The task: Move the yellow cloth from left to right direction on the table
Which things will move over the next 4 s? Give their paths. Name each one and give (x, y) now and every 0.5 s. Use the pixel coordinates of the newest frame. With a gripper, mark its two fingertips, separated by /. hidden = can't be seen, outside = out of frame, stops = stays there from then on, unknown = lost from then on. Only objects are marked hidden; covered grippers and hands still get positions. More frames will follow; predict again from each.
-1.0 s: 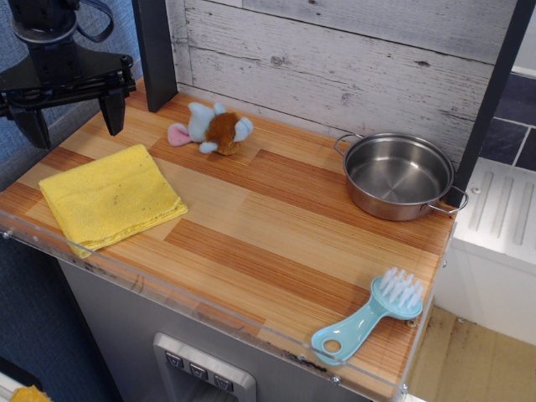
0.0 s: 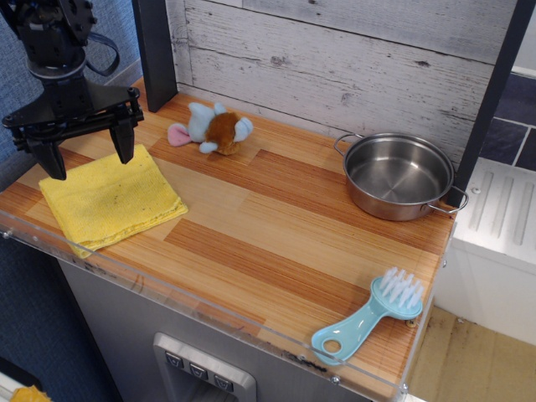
yellow cloth: (111, 199) (111, 199) (112, 199) (150, 217) (214, 245) (286, 277) (320, 276) (304, 266) (304, 266)
black robot gripper: (60, 179)/(126, 163) (67, 196)/(128, 178) (71, 208)/(129, 190) (108, 223)/(167, 208) (168, 245)/(230, 233) (241, 274)/(306, 267) (287, 273)/(355, 269) (263, 232)/(334, 224) (260, 159)/(338, 144)

